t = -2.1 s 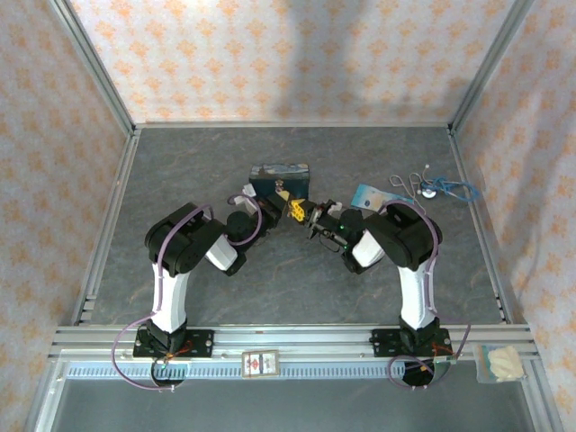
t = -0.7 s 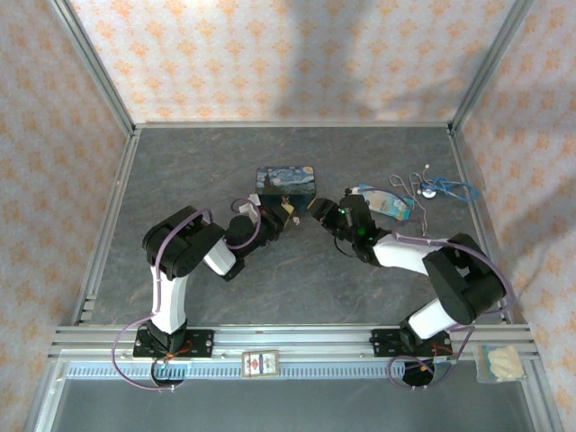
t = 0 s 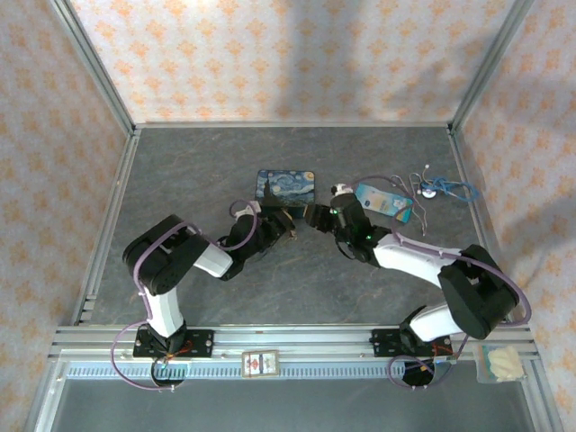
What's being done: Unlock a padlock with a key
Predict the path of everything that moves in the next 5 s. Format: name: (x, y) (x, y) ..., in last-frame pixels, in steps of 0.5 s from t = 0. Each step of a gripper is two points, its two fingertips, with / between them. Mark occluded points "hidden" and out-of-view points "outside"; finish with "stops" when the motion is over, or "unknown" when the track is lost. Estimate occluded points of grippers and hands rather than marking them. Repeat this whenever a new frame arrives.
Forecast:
small black padlock: (289, 220) hidden hidden hidden hidden (287, 220) (279, 217) stops
small silver keys: (293, 235) hidden hidden hidden hidden (290, 232) (285, 230) stops
robot's left gripper: (287, 224)/(293, 217) (246, 203)/(252, 193) (246, 203)/(251, 193) (247, 201)/(252, 191) (248, 202)/(252, 192) (247, 204)/(252, 195) (250, 207)/(253, 199) (272, 217)/(275, 212) (276, 212)/(278, 209) stops
robot's right gripper: (305, 211)/(320, 210) (276, 226)/(287, 219) (281, 231)/(291, 224) (285, 228)/(291, 223) (287, 225)/(288, 223) (289, 225)/(289, 225) (280, 223)/(280, 223) (278, 222)/(278, 222) (277, 223)/(277, 223) (277, 222)/(277, 222) (280, 233)/(290, 220)

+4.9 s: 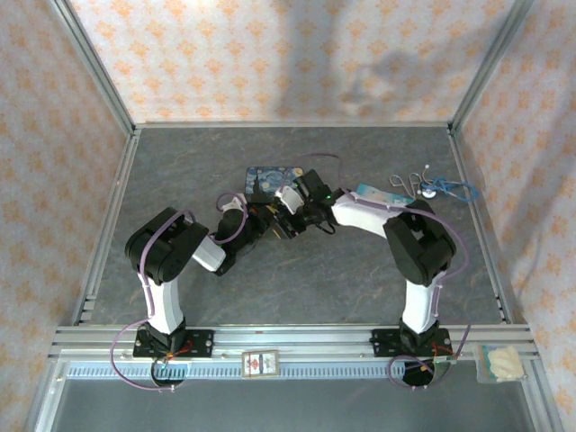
small black padlock: (275, 216) (276, 217) (276, 217) (270, 216) (259, 216) (256, 214) (252, 231) (258, 251) stops
small silver keys: (284, 228) (285, 229) (286, 229) (280, 227) (269, 226) (266, 224) (257, 243) (258, 261) stops
robot's left gripper: (276, 209)/(276, 209) (276, 209)/(276, 209) (276, 209)/(276, 209) (269, 209)/(269, 209) (256, 210)/(256, 210) (251, 202)/(251, 202) (251, 212)/(251, 212) (260, 244)/(260, 244) (257, 239)/(272, 236) (205, 185)/(231, 177) (159, 190)/(189, 177)
robot's right gripper: (275, 232)/(283, 218) (292, 194)/(311, 188) (284, 184)/(303, 183) (288, 188)/(306, 190) (292, 185)/(310, 188) (284, 170)/(312, 170) (310, 177)/(341, 175) (322, 185)/(353, 184) (339, 190)/(371, 187) (386, 192)/(419, 195) (386, 193)/(418, 197)

